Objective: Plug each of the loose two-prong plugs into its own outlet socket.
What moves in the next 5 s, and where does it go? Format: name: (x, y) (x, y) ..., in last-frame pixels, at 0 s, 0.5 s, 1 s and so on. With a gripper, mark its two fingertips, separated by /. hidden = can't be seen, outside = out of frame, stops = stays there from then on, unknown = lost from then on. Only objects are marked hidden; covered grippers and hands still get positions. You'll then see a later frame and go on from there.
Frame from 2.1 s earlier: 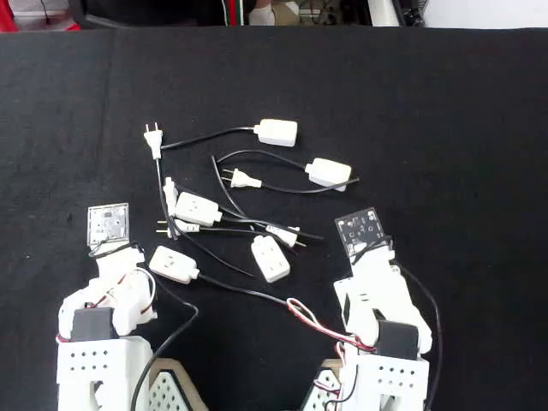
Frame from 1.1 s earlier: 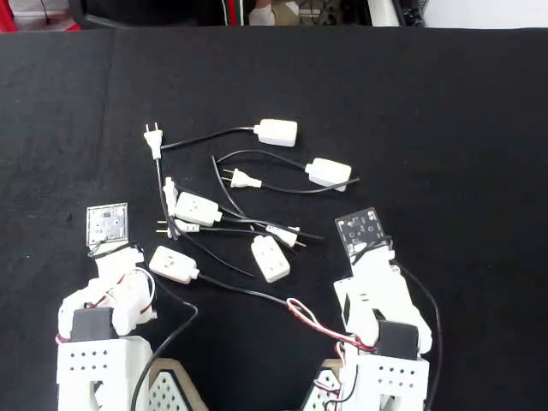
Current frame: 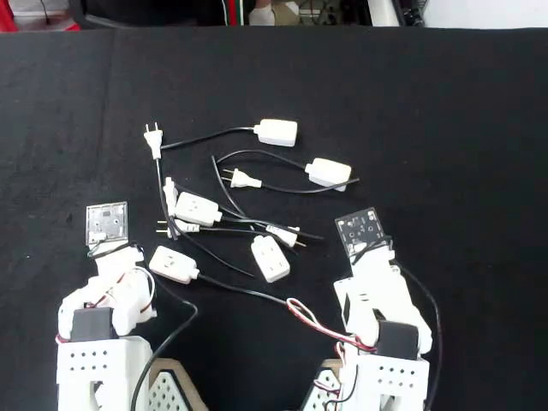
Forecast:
left gripper: (126, 270)/(134, 270) (140, 246)/(164, 242) (177, 218)/(211, 211) (182, 233)/(217, 221) (198, 239)/(232, 231) (230, 259)/(265, 256) (181, 270)/(212, 268) (132, 282)/(158, 280) (112, 289)/(133, 289) (111, 292)/(131, 292) (100, 285)/(124, 284)
right gripper: (351, 272)/(358, 270) (351, 272)/(358, 270) (351, 272)/(358, 270) (351, 272)/(358, 270) (351, 272)/(358, 270) (351, 272)/(358, 270) (351, 272)/(358, 270) (350, 272)/(357, 270) (338, 272)/(346, 268) (309, 246)/(320, 236) (270, 212)/(285, 193)

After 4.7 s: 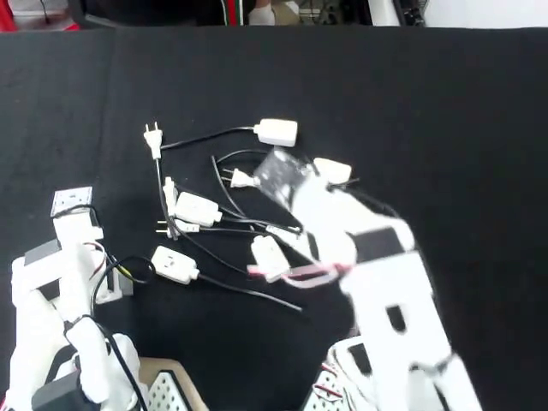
white two-prong plug with black cord: (278, 183) (278, 183) (278, 183) (292, 188) (341, 200) (393, 224) (366, 234) (357, 237) (356, 238) (356, 231) (356, 223)
left gripper: (111, 293)/(131, 293) (93, 279)/(119, 277) (96, 274)/(134, 270) stops
right gripper: (295, 228)/(308, 215) (253, 201)/(270, 179) (253, 197)/(267, 177) (266, 198)/(274, 185) (314, 210)/(319, 202) (368, 237)/(372, 229) (343, 249)/(348, 241) (356, 239)/(364, 221) (362, 251)/(375, 232) (356, 246)/(372, 230) (349, 235)/(367, 222)

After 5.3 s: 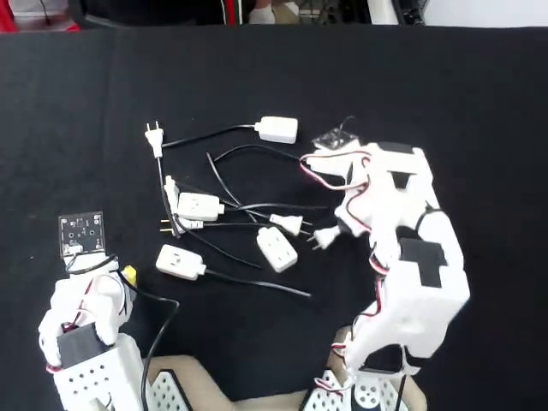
white two-prong plug with black cord: (356, 218) (355, 218) (355, 218) (350, 213) (334, 219) (331, 218) (328, 217) (327, 216) (321, 222) (315, 226) (298, 229)
right gripper: (344, 229)/(364, 217) (353, 211)/(372, 207) (353, 209)/(373, 211) (336, 216)/(359, 218) (337, 217)/(347, 217) (330, 207)/(341, 205) (325, 207)/(338, 202) (327, 242)/(350, 234) (328, 251)/(351, 242) (324, 252)/(346, 243) (315, 259)/(333, 249)

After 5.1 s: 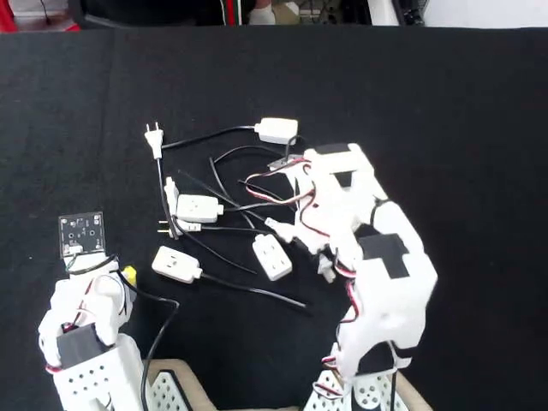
white two-prong plug with black cord: (295, 229) (294, 229) (286, 199) (268, 160) (246, 157) (233, 172) (230, 197) (239, 225) (270, 231) (294, 242) (285, 247)
left gripper: (99, 274)/(134, 270) (99, 274)/(134, 270) (99, 274)/(134, 270) (116, 267)/(151, 266) (157, 227)/(196, 229) (178, 219)/(217, 224) (183, 218)/(220, 226) (175, 216)/(210, 226) (166, 230)/(200, 238) (168, 239)/(199, 248) (161, 246)/(192, 254)
right gripper: (313, 260)/(330, 251) (313, 258)/(330, 249) (310, 240)/(326, 230) (292, 208)/(307, 199) (241, 189)/(260, 183) (215, 203)/(236, 196) (206, 216)/(227, 210) (209, 222)/(229, 215) (240, 221)/(257, 213) (282, 236)/(297, 229) (282, 244)/(296, 235)

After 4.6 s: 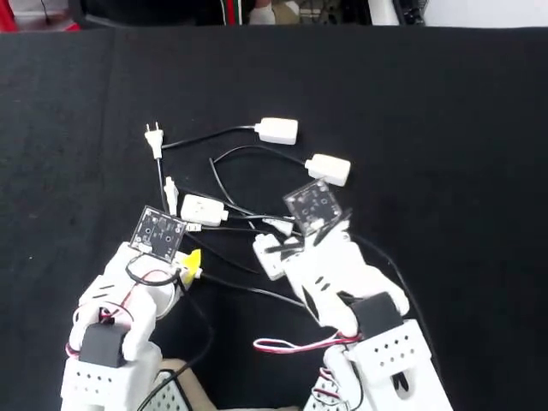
white two-prong plug with black cord: (296, 245) (282, 248) (267, 251) (344, 226) (384, 215) (391, 217) stops
white outlet socket with black cord: (256, 229) (256, 229) (256, 229) (256, 229) (256, 229) (256, 229) (256, 229) (256, 229) (247, 235) (236, 242) (245, 211)
white two-prong plug with black cord: (248, 212) (248, 212) (248, 212) (248, 212) (248, 212) (248, 212) (248, 212) (248, 212) (248, 213) (247, 215) (270, 212)
white outlet socket with black cord: (233, 215) (233, 215) (233, 215) (233, 215) (233, 215) (233, 215) (233, 215) (233, 215) (232, 217) (231, 220) (232, 187)
white outlet socket with black cord: (301, 163) (301, 163) (301, 163) (301, 163) (301, 163) (301, 163) (301, 163) (301, 163) (304, 163) (307, 163) (314, 163)
white two-prong plug with black cord: (218, 229) (218, 229) (218, 229) (218, 229) (218, 229) (218, 229) (218, 229) (218, 229) hidden hidden (219, 212)
left gripper: (169, 240)/(200, 249) (159, 248)/(190, 256) (148, 255)/(179, 262) (185, 244)/(217, 253) (223, 234)/(258, 238) (247, 243)/(288, 244) (254, 251)/(300, 253) (253, 257)/(298, 254) (242, 260)/(280, 259) (229, 264)/(259, 265) (222, 237)/(244, 247)
right gripper: (289, 241)/(304, 233) (280, 244)/(294, 236) (272, 248)/(284, 238) (352, 240)/(366, 235) (391, 238)/(406, 237) (398, 241)/(414, 241) stops

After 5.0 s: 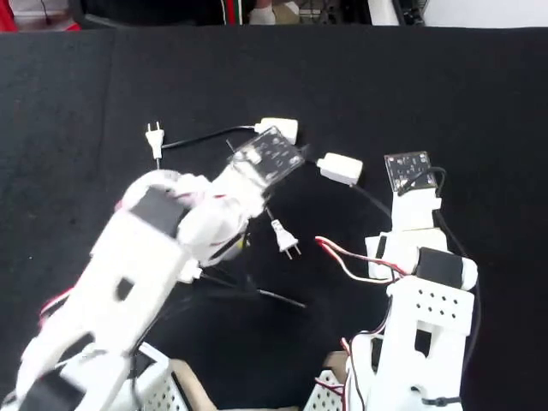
white two-prong plug with black cord: (390, 220) (390, 220) (404, 222) (417, 225) (405, 221) (383, 216) (368, 248) (455, 255) (457, 260) (431, 268) (402, 268)
white outlet socket with black cord: (245, 211) (253, 164) (286, 209) (319, 253) (291, 242) (238, 216) (165, 220) (159, 218) (176, 218) (197, 220) (201, 219)
left gripper: (222, 237)/(244, 247) (235, 201)/(265, 205) (267, 227)/(289, 237) (299, 252)/(313, 269) (277, 242)/(294, 258) (232, 223)/(255, 235) (151, 241)/(176, 245) (143, 241)/(169, 243) (162, 238)/(188, 240) (184, 235)/(211, 238) (189, 234)/(216, 238)
right gripper: (398, 244)/(414, 244) (398, 244)/(414, 244) (410, 248)/(425, 249) (421, 252)/(437, 254) (411, 247)/(427, 249) (393, 241)/(408, 240) (378, 257)/(394, 253) (464, 273)/(478, 278) (466, 278)/(481, 284) (443, 281)/(458, 285) (415, 277)/(430, 278)

